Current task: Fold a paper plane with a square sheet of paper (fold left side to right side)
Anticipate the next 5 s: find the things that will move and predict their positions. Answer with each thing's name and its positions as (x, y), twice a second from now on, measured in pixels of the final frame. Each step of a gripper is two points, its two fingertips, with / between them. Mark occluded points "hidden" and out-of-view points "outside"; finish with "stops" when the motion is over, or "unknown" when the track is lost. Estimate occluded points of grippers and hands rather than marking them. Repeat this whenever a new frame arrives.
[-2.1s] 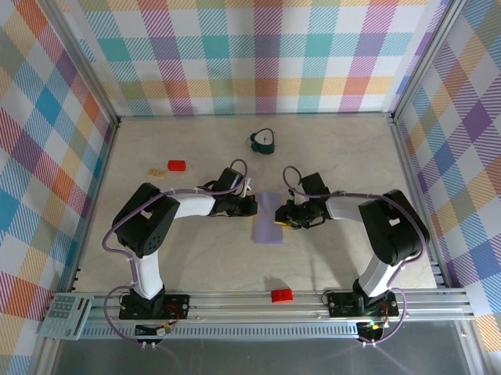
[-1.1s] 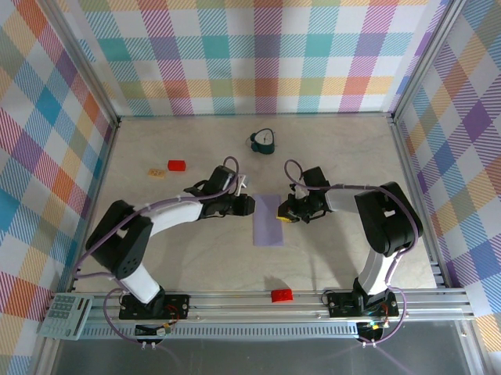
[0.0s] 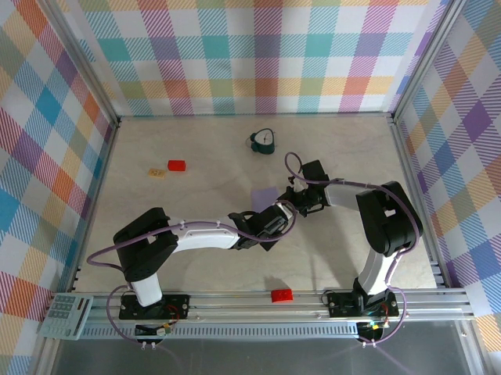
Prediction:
robot's left gripper: (267, 225)/(275, 234) (271, 230)/(271, 230) (267, 227)/(267, 227) (266, 228)/(266, 229) (266, 228)/(266, 228) (264, 226)/(264, 226) (261, 228)/(261, 228) stops
robot's right gripper: (275, 210)/(276, 210) (275, 209)/(277, 210) (289, 204)/(293, 206) (281, 232)/(281, 232) (279, 238)/(279, 238) stops

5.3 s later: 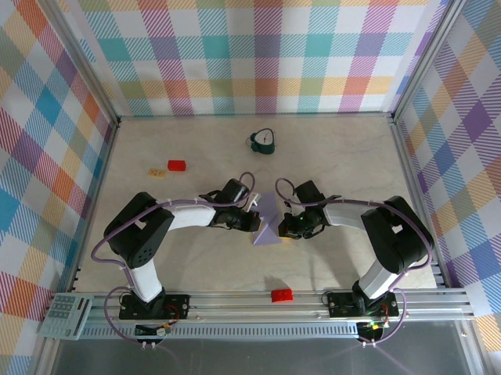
robot's left gripper: (258, 225)/(258, 225) (258, 226)/(258, 226) (258, 226)/(258, 226) (258, 226)/(258, 226) (258, 226)/(258, 226) (257, 225)/(259, 226) (252, 217)/(254, 218) (263, 233)/(264, 233) (263, 236)/(263, 236) (261, 238)/(261, 238) (259, 240)/(259, 240)
robot's right gripper: (280, 237)/(280, 237) (280, 237)/(280, 237) (274, 226)/(274, 226) (265, 223)/(265, 223) (265, 225)/(265, 225) stops

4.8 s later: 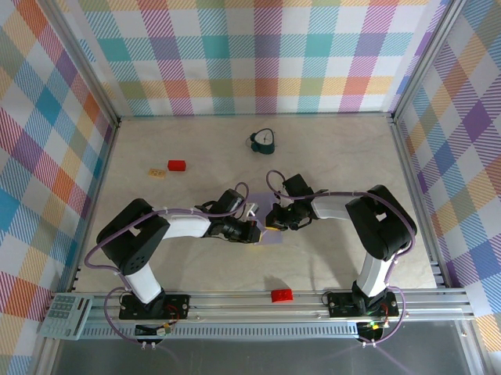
robot's left gripper: (260, 239)/(260, 239) (259, 240)/(259, 240) (259, 240)/(259, 240) (259, 240)/(259, 240) (258, 240)/(258, 240) (258, 240)/(258, 240) (258, 238)/(259, 238) (259, 237)/(259, 237) (259, 237)/(259, 237) (261, 233)/(261, 233) (269, 230)/(269, 230)
robot's right gripper: (267, 227)/(267, 227) (267, 227)/(267, 227) (265, 229)/(265, 229) (263, 234)/(263, 234) (264, 233)/(264, 233) (270, 227)/(270, 227) (276, 221)/(276, 221) (283, 216)/(283, 216) (274, 214)/(274, 214) (273, 222)/(273, 222) (272, 222)/(273, 222)

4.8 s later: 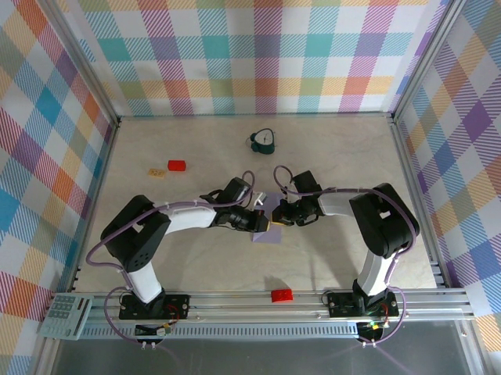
robot's left gripper: (268, 228)/(268, 228) (269, 230)/(269, 230) (267, 233)/(267, 233) (264, 236)/(264, 236) (258, 242)/(258, 242) (251, 227)/(254, 227) (252, 219)/(256, 220) (258, 216)/(258, 217) (253, 216)/(253, 216) (252, 215)/(252, 215) (242, 211)/(247, 212)
robot's right gripper: (273, 222)/(273, 222) (272, 222)/(273, 222) (273, 222)/(273, 222) (273, 222)/(274, 222) (273, 222)/(273, 222) (273, 216)/(279, 218) (280, 219)/(299, 225) (282, 223)/(300, 228) (273, 216)/(286, 222) (265, 211)/(275, 217) (268, 214)/(268, 214)

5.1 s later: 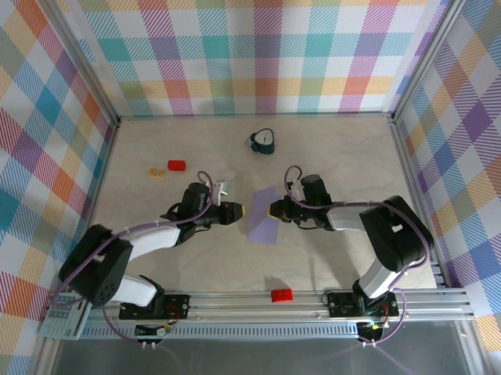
purple folded paper: (265, 216) (269, 185) (261, 172) (255, 174) (252, 179) (238, 191) (232, 208) (236, 220) (246, 223) stops
robot's left gripper: (238, 208)/(243, 209) (213, 189)/(229, 192) (236, 182)/(240, 185) (245, 182)/(246, 182) (244, 184)/(244, 184) (228, 197)/(228, 197) (220, 209)/(220, 209) (239, 221)/(239, 221) (251, 227)/(258, 229) (258, 215)/(269, 216) (224, 199)/(234, 197)
robot's right gripper: (268, 212)/(268, 212) (276, 185)/(276, 185) (268, 178)/(268, 178) (265, 180)/(265, 178) (276, 187)/(285, 181) (303, 200)/(330, 200) (310, 201)/(339, 202) (315, 200)/(343, 202) (312, 203)/(339, 204) (303, 205)/(328, 208) (279, 210)/(297, 214)

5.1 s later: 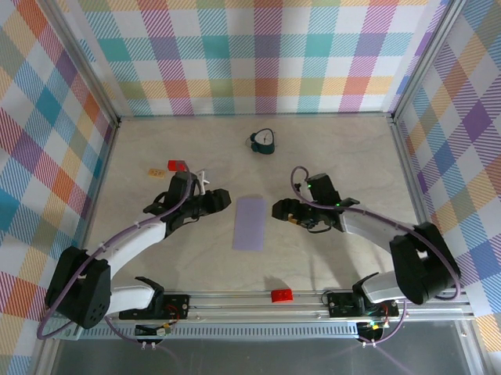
robot's left gripper: (219, 200)/(229, 197) (211, 206)/(221, 202) (216, 209)/(225, 205) (219, 220)/(227, 216) (228, 226)/(236, 223) (232, 230)/(238, 228) (235, 229)/(239, 227) (238, 227)/(238, 227) stops
robot's right gripper: (273, 215)/(290, 218) (259, 217)/(266, 218) (260, 219)/(263, 219) (263, 223)/(264, 223) (263, 223)/(264, 223) (263, 223)/(264, 223) (263, 223)/(264, 223) (263, 221)/(266, 221) (261, 226)/(270, 222) (248, 258)/(260, 241) (243, 248)/(251, 234)

